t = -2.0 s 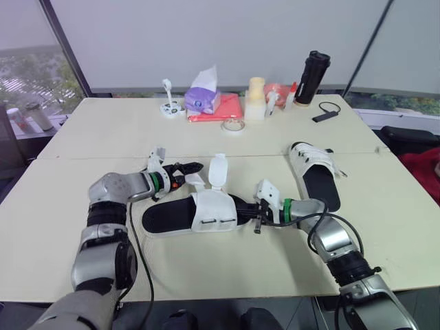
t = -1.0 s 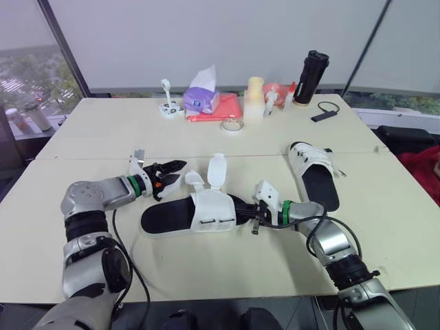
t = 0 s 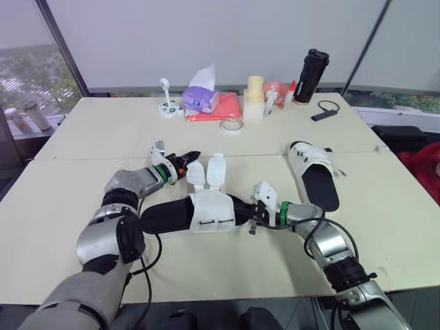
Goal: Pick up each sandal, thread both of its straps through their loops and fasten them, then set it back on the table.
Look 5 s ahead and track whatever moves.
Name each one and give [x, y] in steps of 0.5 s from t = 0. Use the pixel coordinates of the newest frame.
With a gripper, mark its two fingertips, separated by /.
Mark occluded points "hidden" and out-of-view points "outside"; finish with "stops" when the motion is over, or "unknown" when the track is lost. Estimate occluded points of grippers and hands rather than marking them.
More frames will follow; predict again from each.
left gripper: [201, 153]/[194, 164] [199, 151]/[197, 153] [205, 196]/[203, 192] [202, 169]/[201, 173] [185, 166]/[185, 181] [170, 167]/[171, 192] [159, 190]/[166, 216] [171, 195]/[180, 214] [182, 206]/[184, 211] [193, 207]/[193, 209] [203, 205]/[202, 207]

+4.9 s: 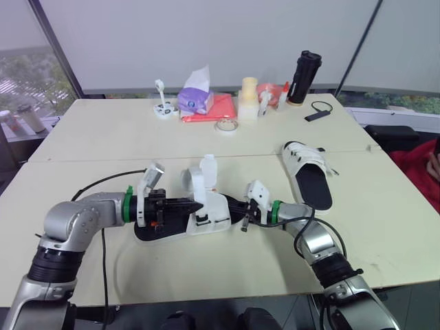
left gripper: [203, 205]/[202, 207] [204, 208]/[204, 210] [205, 212]/[204, 213] [204, 218]/[204, 220] [206, 222]/[206, 226] [198, 229]/[202, 245] [189, 236]/[199, 268] [192, 228]/[206, 258] [199, 232]/[206, 244] [195, 258]/[196, 260] [192, 261]/[192, 263]

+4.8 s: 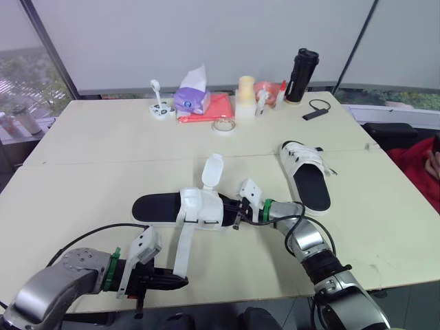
left gripper: [188, 280]/[188, 282] [199, 232]/[198, 234] [203, 188]/[204, 191] [178, 158]/[191, 164] [184, 167]/[186, 171] [190, 168]/[188, 171] [194, 167]/[192, 170] [198, 173]/[196, 176] [201, 180]/[199, 182] [194, 165]/[192, 167] [184, 145]/[183, 147]

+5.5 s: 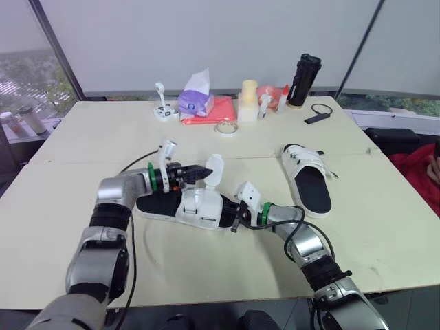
left gripper: [213, 171]/[212, 173] [218, 168]/[217, 170] [210, 164]/[208, 167] [228, 163]/[224, 167] [236, 148]/[234, 151] [230, 150]/[229, 152] [227, 173]/[226, 175] [218, 178]/[214, 185] [199, 170]/[190, 191] [174, 184]/[175, 208] [172, 207]/[176, 230]

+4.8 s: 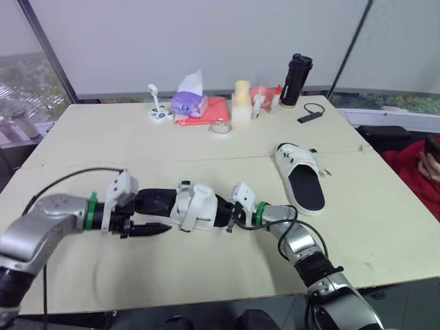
left gripper: [170, 204]/[172, 228] [176, 212]/[181, 235] [182, 219]/[191, 242] [191, 216]/[198, 234] [201, 196]/[202, 205] [208, 197]/[207, 203] [211, 207]/[209, 212] [217, 204]/[212, 208] [211, 195]/[209, 197] [212, 198]/[210, 200] [210, 200]/[208, 202]

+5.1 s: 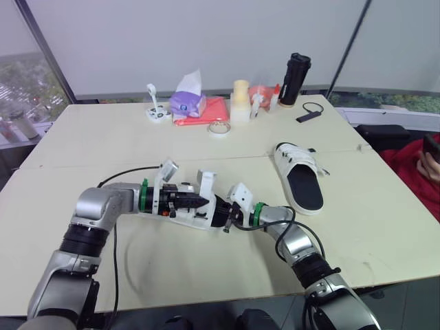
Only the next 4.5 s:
left gripper: [210, 201]/[208, 203] [210, 207]/[208, 209] [215, 193]/[213, 195] [208, 204]/[206, 206] [207, 209]/[205, 211] [207, 211]/[205, 213] [204, 219]/[203, 221] [198, 214]/[202, 228] [192, 219]/[199, 239] [193, 221]/[201, 239]

